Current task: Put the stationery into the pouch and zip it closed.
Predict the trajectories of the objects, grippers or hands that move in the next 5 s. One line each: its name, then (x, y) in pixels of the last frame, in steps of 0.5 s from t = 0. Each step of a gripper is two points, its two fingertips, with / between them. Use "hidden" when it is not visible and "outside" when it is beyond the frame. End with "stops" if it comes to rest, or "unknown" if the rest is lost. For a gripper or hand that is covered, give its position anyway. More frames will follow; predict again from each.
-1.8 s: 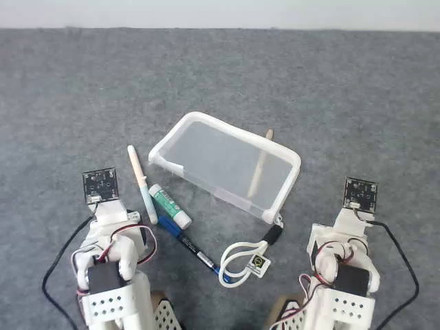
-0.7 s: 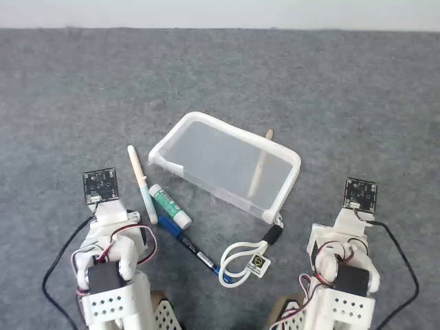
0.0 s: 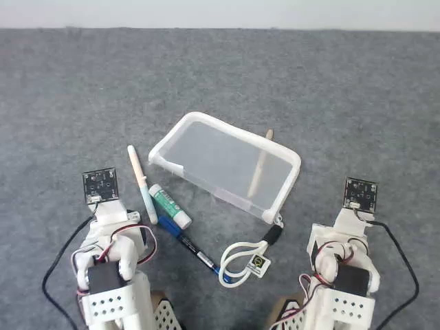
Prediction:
translucent zipper pouch: (225, 166) (225, 166) (225, 166) (225, 166) (225, 166) (225, 166) (225, 166) (220, 157) (221, 160) (221, 160) (219, 155)
left gripper: (124, 217)/(129, 216) (124, 217)/(129, 216) (124, 217)/(129, 216) (122, 217)/(127, 216) (111, 219)/(116, 217) stops
right gripper: (324, 228)/(330, 229) (324, 228)/(330, 229) (324, 228)/(330, 229) (335, 214)/(341, 215) (335, 186)/(342, 186) (305, 181)/(313, 180) (283, 204)/(299, 202) (265, 223)/(288, 220) (258, 235)/(276, 230) (258, 233)/(271, 231) (257, 223)/(265, 221)

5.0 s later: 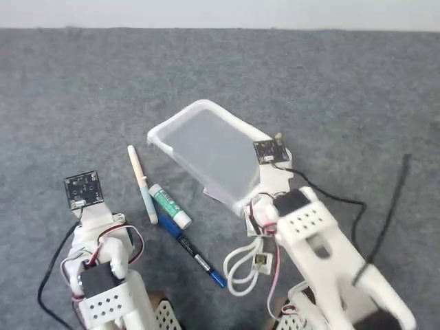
translucent zipper pouch: (219, 155) (209, 153) (203, 147) (201, 141) (201, 139) (196, 139) (191, 136) (185, 137) (175, 139) (164, 143) (144, 144)
left gripper: (111, 219)/(116, 217) (103, 209)/(109, 207) (119, 188)/(135, 188) (143, 173)/(177, 177) (155, 170)/(196, 177) (158, 171)/(192, 175) (155, 169)/(174, 172) (139, 168)/(146, 169) (122, 169)/(127, 169) (110, 172)/(115, 171) (93, 175)/(98, 173)
right gripper: (257, 223)/(265, 221) (241, 204)/(249, 201) (223, 182)/(231, 177) (217, 167)/(225, 163) (217, 164)/(225, 159) (212, 170)/(221, 166) (212, 172)/(221, 167) (223, 168)/(231, 163) (235, 170)/(244, 165) (243, 176)/(259, 168) (245, 172)/(267, 166)

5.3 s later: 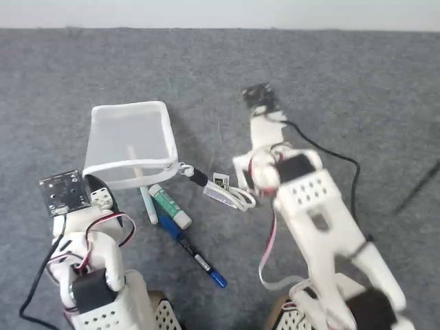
translucent zipper pouch: (130, 143) (130, 143) (130, 143) (129, 142) (128, 141) (132, 138) (138, 132) (152, 166) (170, 226) (171, 241) (170, 242)
beige pen: (262, 166) (262, 166) (262, 166) (263, 167) (265, 173) (267, 177) (269, 171) (272, 169) (273, 172) (273, 178) (277, 182)
left gripper: (82, 176)/(87, 175) (82, 176)/(87, 175) (82, 176)/(87, 175) (81, 174)/(86, 172) (81, 171)/(86, 169) (88, 161)/(93, 160) (96, 136)/(101, 135) (107, 108)/(114, 106) (122, 81)/(131, 78) (113, 99)/(132, 97) (144, 145)/(186, 153)
right gripper: (245, 168)/(270, 164) (258, 152)/(282, 150) (263, 147)/(282, 149) (266, 146)/(277, 148) (270, 147)/(278, 149) (275, 145)/(283, 147) (280, 134)/(289, 137) (283, 131)/(291, 133) (284, 135)/(293, 138) (284, 139)/(292, 142) (288, 143)/(296, 146)

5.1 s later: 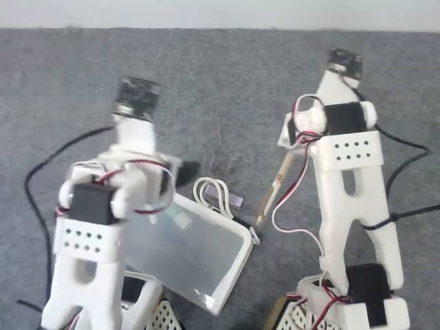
translucent zipper pouch: (170, 242) (170, 242) (170, 242) (152, 233) (124, 220) (124, 220) (124, 220) (124, 220) (124, 220) (124, 220) (119, 222)
beige pen: (278, 182) (309, 162) (318, 159) (318, 159) (318, 159) (318, 160) (316, 162) (305, 173) (301, 177) stops
left gripper: (153, 155)/(199, 166) (195, 215)/(236, 242) (211, 242)/(244, 272) (190, 222)/(211, 242) (153, 184)/(160, 189) (160, 193)/(179, 206) (169, 205)/(200, 225) (139, 187)/(175, 200) (108, 178)/(146, 182) (98, 181)/(134, 179) (100, 184)/(136, 181)
right gripper: (289, 144)/(298, 147) (326, 135)/(333, 140) (337, 133)/(344, 139) (337, 133)/(344, 139) (337, 133)/(344, 139) (336, 134)/(343, 140) (332, 136)/(342, 142) (310, 141)/(332, 148) (252, 154)/(279, 154) (203, 174)/(229, 167) (189, 188)/(213, 180)

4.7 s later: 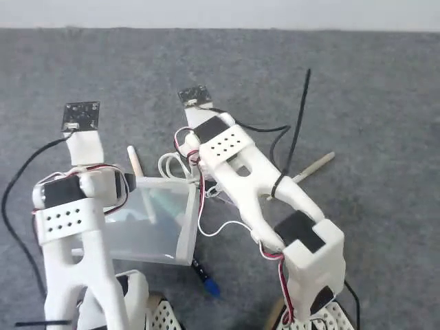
translucent zipper pouch: (124, 220) (116, 223) (113, 226) (108, 229) (101, 232) (103, 229) (123, 187) (143, 145) (165, 118) (168, 128) (163, 129)
left gripper: (100, 184)/(135, 180) (100, 185)/(136, 182) (100, 186)/(137, 183) (100, 186)/(137, 182) (101, 188)/(137, 184) (99, 183)/(136, 179) (83, 159)/(127, 152) (68, 135)/(118, 125) (69, 118)/(128, 108) (118, 125)/(187, 125) (129, 140)/(185, 140)
right gripper: (192, 182)/(217, 174) (186, 192)/(209, 184) (187, 197)/(202, 190) (184, 201)/(193, 196) (179, 205)/(188, 200) (183, 186)/(191, 181) (182, 120)/(192, 116) (181, 53)/(193, 51) (188, 16)/(201, 13) (195, 36)/(209, 34) (195, 42)/(209, 40)

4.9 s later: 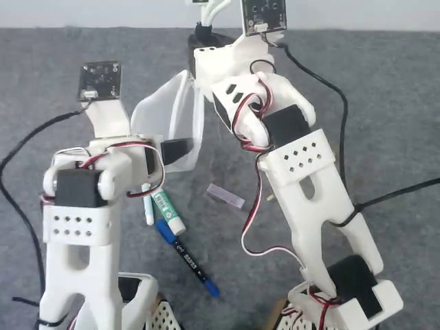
translucent zipper pouch: (166, 129) (150, 128) (139, 130) (147, 143) (147, 143) (146, 144) (149, 141) (151, 141) (148, 148) (150, 151) (154, 150)
left gripper: (131, 140)/(193, 140) (121, 139)/(153, 140) (113, 140)/(120, 141) (107, 147)/(115, 147) (95, 150)/(103, 149) (91, 148)/(99, 147) (100, 146)/(107, 145) (105, 144)/(113, 143) (101, 146)/(109, 146) (103, 149)/(111, 148) (107, 148)/(115, 147)
right gripper: (195, 36)/(209, 34) (194, 64)/(207, 61) (193, 91)/(206, 88) (196, 113)/(209, 109) (205, 107)/(219, 103) (206, 112)/(219, 108) (206, 112)/(219, 108) (211, 112)/(227, 108) (232, 117)/(260, 114) (240, 137)/(270, 133) (251, 147)/(280, 147)

